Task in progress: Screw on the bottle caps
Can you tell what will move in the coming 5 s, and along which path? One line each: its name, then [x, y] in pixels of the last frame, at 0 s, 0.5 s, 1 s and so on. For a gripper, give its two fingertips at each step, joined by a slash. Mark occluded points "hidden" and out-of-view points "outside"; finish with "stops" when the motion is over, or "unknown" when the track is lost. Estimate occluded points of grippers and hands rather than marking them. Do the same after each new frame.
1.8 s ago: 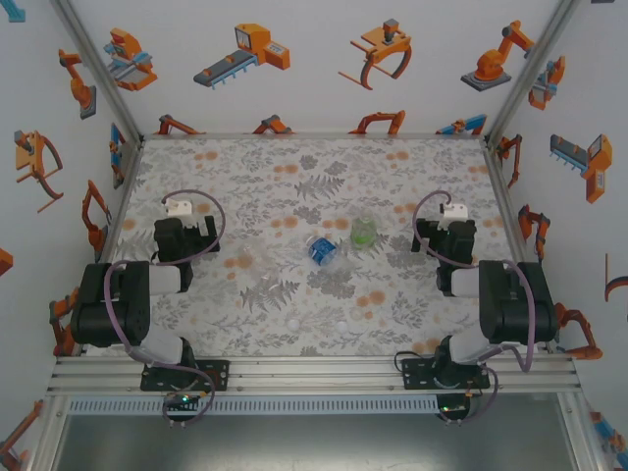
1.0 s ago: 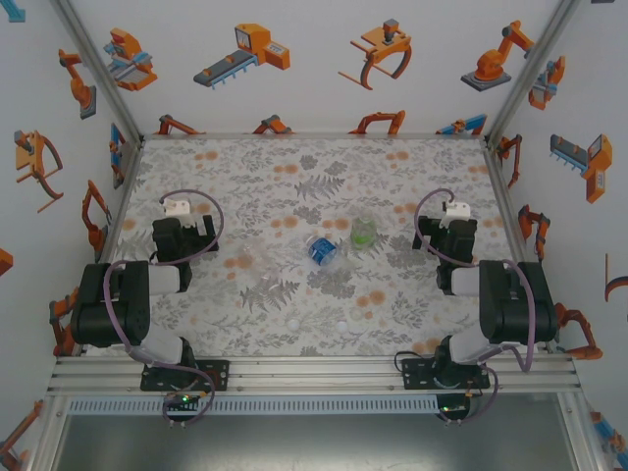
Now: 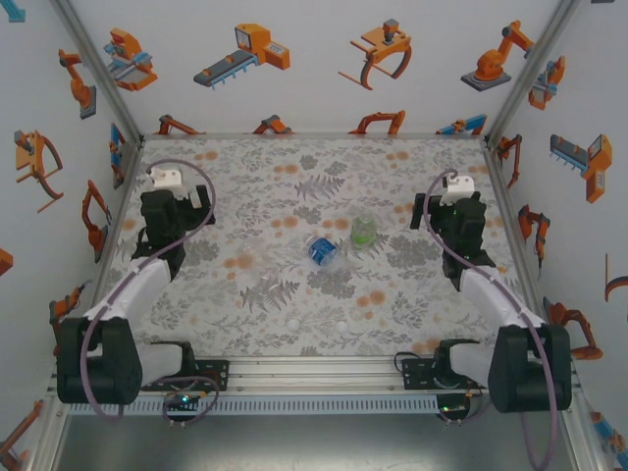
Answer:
clear bottle with green label: [364, 231] [364, 231] [364, 231] [364, 231] [355, 215] [339, 206] [313, 206] [297, 207] [295, 206] [293, 203] [281, 189]
robot's left gripper: [169, 194]/[204, 190] [163, 173]/[200, 169] [179, 196]/[213, 195] [181, 195]/[215, 194] [198, 192]/[228, 194] [274, 168]/[283, 192] [303, 191]/[298, 221] [306, 202]/[300, 226] [306, 207]/[300, 226] [305, 209]/[300, 226] [287, 183]/[291, 199]
robot's right gripper: [418, 194]/[454, 194] [374, 209]/[405, 201] [347, 214]/[375, 206] [350, 213]/[371, 208] [355, 208]/[371, 204] [334, 184]/[347, 174] [303, 195]/[310, 179] [285, 201]/[292, 185] [284, 199]/[291, 183] [293, 197]/[308, 171] [334, 210]/[358, 200]

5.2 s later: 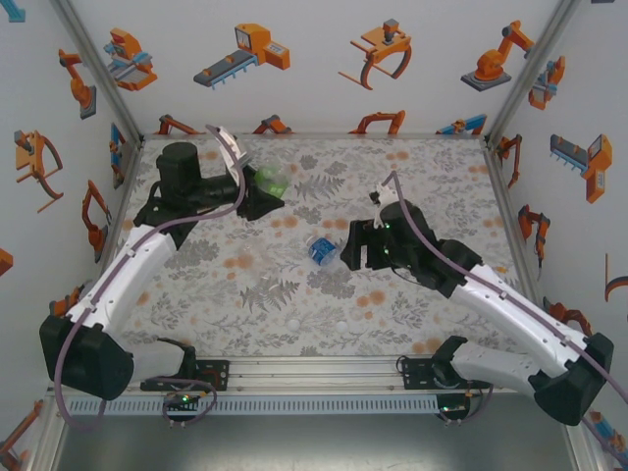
small white bottle cap: [355, 315] [355, 315] [355, 315] [355, 315] [355, 315] [358, 309] [367, 293] [377, 276] [378, 273] stops
robot's right gripper: [345, 238]/[367, 235] [347, 286]/[364, 285] [348, 293]/[365, 292] [346, 296]/[360, 296] [346, 298]/[360, 298] [346, 298]/[360, 298] [351, 294]/[362, 295] [375, 258]/[386, 260] stops

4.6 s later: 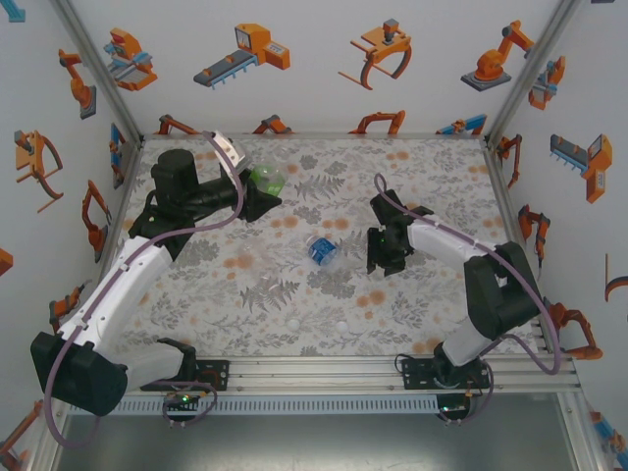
clear bottle with green label: [269, 178] [269, 178] [269, 178] [269, 178] [269, 178] [269, 178] [269, 178] [269, 178] [269, 179] [283, 189] [289, 214]
small white bottle cap: [378, 273] [376, 269] [374, 264] [372, 260] [373, 258] [373, 258] [373, 258] [373, 258] [373, 258] [372, 242] [356, 218]
robot's left gripper: [271, 171]/[280, 187] [271, 171]/[280, 187] [270, 171]/[280, 187] [270, 172]/[280, 187] [270, 172]/[280, 187] [270, 172]/[280, 187] [271, 173]/[281, 188] [271, 173]/[281, 188] [271, 173]/[281, 188] [282, 186]/[290, 201] [291, 207]/[295, 225]
robot's right gripper: [370, 257]/[384, 259] [370, 260]/[384, 262] [371, 261]/[379, 263] [369, 244]/[375, 246] [378, 244]/[385, 250] [380, 239]/[398, 245] [367, 239]/[383, 241] [368, 243]/[381, 245] [368, 243]/[379, 244] [366, 227]/[378, 227] [350, 197]/[359, 191]

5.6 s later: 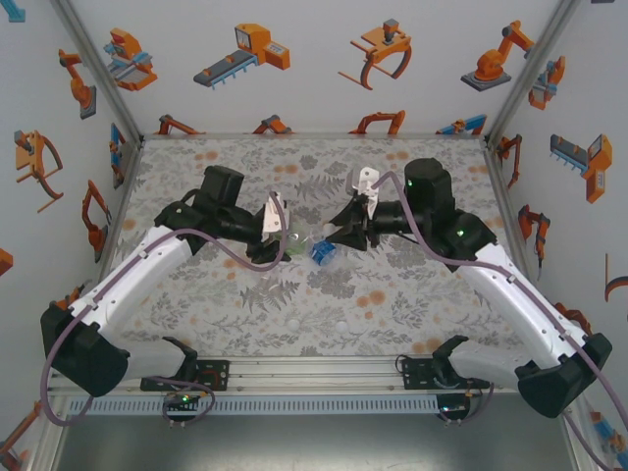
small white bottle cap: [329, 231] [325, 235] [322, 239] [318, 243] [314, 245] [311, 238] [307, 227] [318, 230] stops
robot's left gripper: [300, 232]/[298, 253] [300, 237]/[298, 258] [300, 239]/[298, 260] [301, 243]/[297, 263] [298, 247]/[295, 266] [294, 233]/[294, 254] [288, 228]/[291, 248] [299, 230]/[299, 251] stops
robot's right gripper: [323, 227]/[325, 212] [318, 237]/[319, 222] [315, 241]/[316, 226] [313, 245]/[313, 229] [309, 248]/[308, 232] [307, 213]/[315, 212] [310, 204]/[318, 211] [321, 192]/[336, 187] [318, 234]/[320, 207] [313, 241]/[313, 221] [312, 242]/[312, 221]

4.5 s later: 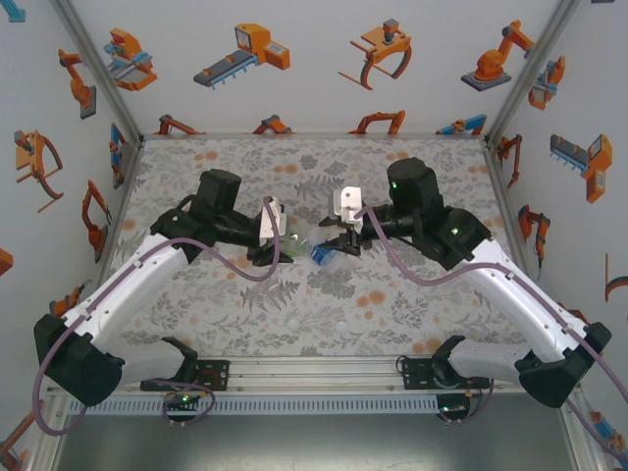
clear bottle with green label: [297, 242] [297, 242] [297, 242] [293, 237] [293, 236] [295, 239] [296, 241] [296, 241] [295, 242] [293, 234] [291, 229]
small white bottle cap: [318, 235] [318, 235] [317, 233] [314, 228] [313, 226] [316, 231] [317, 233] [317, 234] [316, 235] [313, 225] [310, 220]
robot's left gripper: [301, 234]/[299, 255] [302, 234]/[300, 255] [301, 236]/[299, 257] [298, 230]/[298, 251] [298, 229]/[298, 250] [301, 232]/[300, 253] [301, 233]/[300, 253] [301, 233]/[299, 254] [299, 234]/[298, 255] [296, 226]/[297, 246] [295, 220]/[297, 240]
robot's right gripper: [313, 241]/[313, 221] [312, 242]/[312, 221] [311, 234]/[312, 220] [319, 207]/[327, 210] [317, 198]/[332, 199] [315, 233]/[321, 208] [311, 234]/[313, 214] [309, 234]/[311, 218] [308, 224]/[313, 213] [319, 205]/[327, 209] [314, 197]/[326, 207]

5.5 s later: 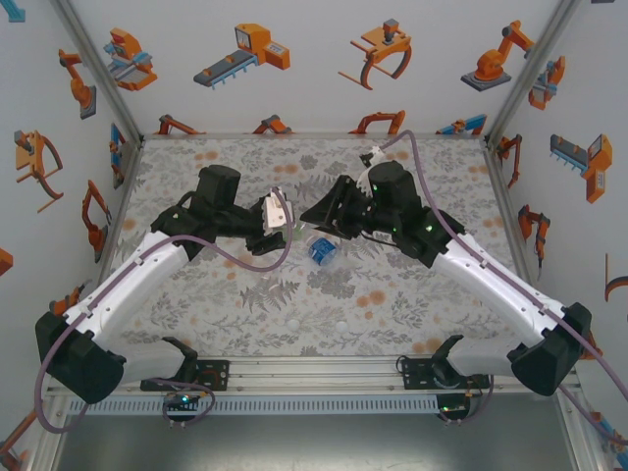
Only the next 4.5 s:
clear bottle with green label: [289, 228] [289, 228] [337, 213] [380, 203] [393, 203] stops
small white bottle cap: [307, 218] [307, 218] [351, 201] [386, 188] [396, 187] stops
robot's left gripper: [295, 219]/[297, 239] [295, 218]/[297, 240] [292, 203]/[299, 243] [290, 199]/[301, 235] [287, 189]/[303, 222] [286, 189]/[301, 221] [273, 180]/[292, 207] [260, 170]/[282, 196] stops
robot's right gripper: [312, 198]/[321, 206] [314, 197]/[322, 204] [353, 182]/[364, 187] [386, 169]/[399, 170] [392, 172]/[404, 173] [391, 171]/[408, 172] [375, 165]/[392, 164] [317, 218]/[337, 211] [306, 245]/[327, 236] [308, 244]/[324, 236]

